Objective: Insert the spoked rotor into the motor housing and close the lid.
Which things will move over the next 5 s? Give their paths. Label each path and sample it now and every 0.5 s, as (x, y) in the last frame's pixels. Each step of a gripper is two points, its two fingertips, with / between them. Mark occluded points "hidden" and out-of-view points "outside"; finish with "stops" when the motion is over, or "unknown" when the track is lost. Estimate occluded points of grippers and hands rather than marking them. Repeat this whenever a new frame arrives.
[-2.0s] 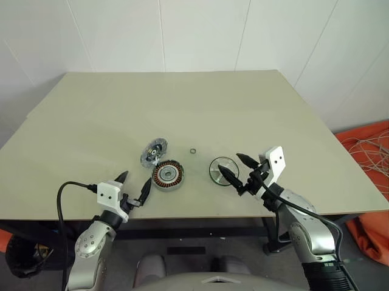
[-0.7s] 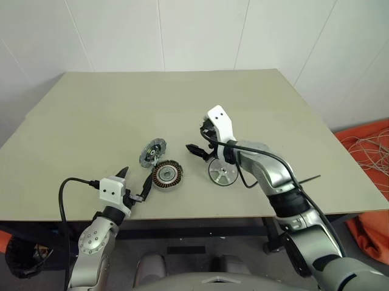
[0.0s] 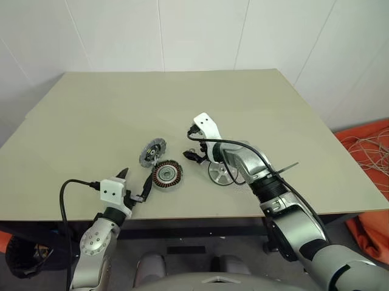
right gripper: (183, 153)/(199, 141) (182, 154)/(198, 143) (186, 153)/(195, 146) (185, 150)/(188, 148) (182, 149)/(187, 146) (182, 154)/(193, 145) (184, 155)/(194, 147) (183, 155)/(195, 147) (185, 156)/(196, 148) (185, 158)/(196, 149) (189, 154)/(192, 151)

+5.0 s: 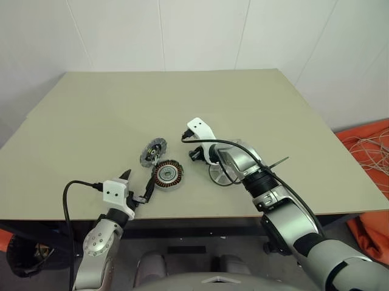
small metal ring: (191, 152) (188, 145) (174, 161) (167, 170) (167, 173) (168, 173) (168, 173) (168, 173) (168, 173) (168, 173) hidden
right gripper: (189, 154)/(192, 151) (187, 148)/(189, 145) (174, 164)/(176, 160) (165, 172)/(168, 168) (166, 174)/(169, 171) (167, 176)/(170, 171) (170, 162)/(173, 159) (163, 167)/(167, 164) (162, 171)/(165, 168) (162, 173)/(165, 170) (159, 176)/(162, 173)

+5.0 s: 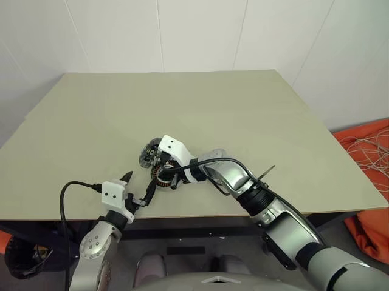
right gripper: (159, 176)/(162, 173) (168, 165)/(170, 162) (162, 169)/(165, 166) (164, 173)/(167, 170) (163, 169)/(166, 166) (162, 173)/(165, 170) (166, 174)/(168, 172) (170, 160)/(173, 158) (204, 133)/(207, 129) (237, 151)/(246, 145) (237, 167)/(241, 167)

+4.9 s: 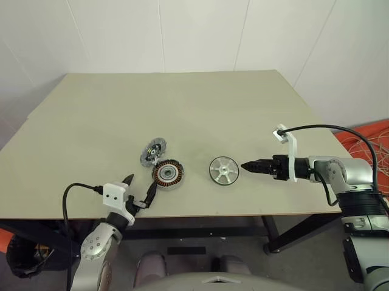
spoked rotor: (224, 171) (223, 171) (218, 168) (197, 162) (176, 156) (170, 166) (166, 170) stops
right gripper: (241, 165)/(245, 165) (227, 172)/(230, 173) (222, 172)/(225, 174) (203, 167)/(206, 169) (183, 162)/(186, 163) (176, 171)/(179, 172) (172, 175)/(175, 176) (169, 174)/(172, 175) (170, 174)/(173, 176) (169, 168)/(176, 175) (170, 164)/(177, 170)

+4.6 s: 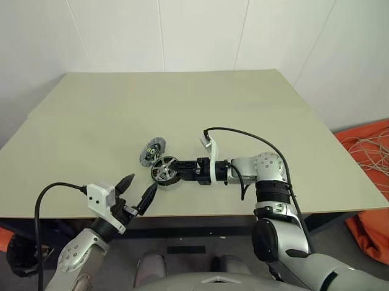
right gripper: (168, 166)/(176, 175) (170, 163)/(177, 169) (172, 160)/(177, 162) (171, 158)/(178, 160) (173, 160)/(178, 160) (176, 161)/(179, 159) (176, 191)/(173, 159) (184, 192)/(170, 166) (182, 185)/(171, 167) (180, 184)/(170, 167) (179, 184)/(170, 167)

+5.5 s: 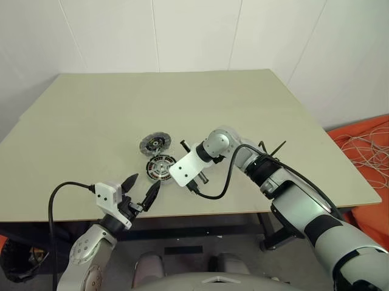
spoked rotor: (162, 168) (170, 165) hidden hidden (183, 161) (183, 161) (183, 161) (183, 161) hidden hidden hidden
motor housing with copper coils: (162, 170) (170, 168) (176, 166) (181, 164) stops
grey motor lid: (155, 144) (160, 144) (176, 145) (192, 147) (199, 148) (199, 148) (198, 149) (189, 155) (184, 161) stops
right gripper: (180, 184)/(170, 159) (192, 181)/(181, 161) (189, 180)/(180, 157) (186, 179)/(179, 153) (192, 164)/(190, 136) (221, 142)/(227, 116) (206, 144)/(211, 137) (185, 150)/(187, 147) (179, 158)/(181, 155) (181, 157)/(187, 144) (179, 165)/(186, 146)

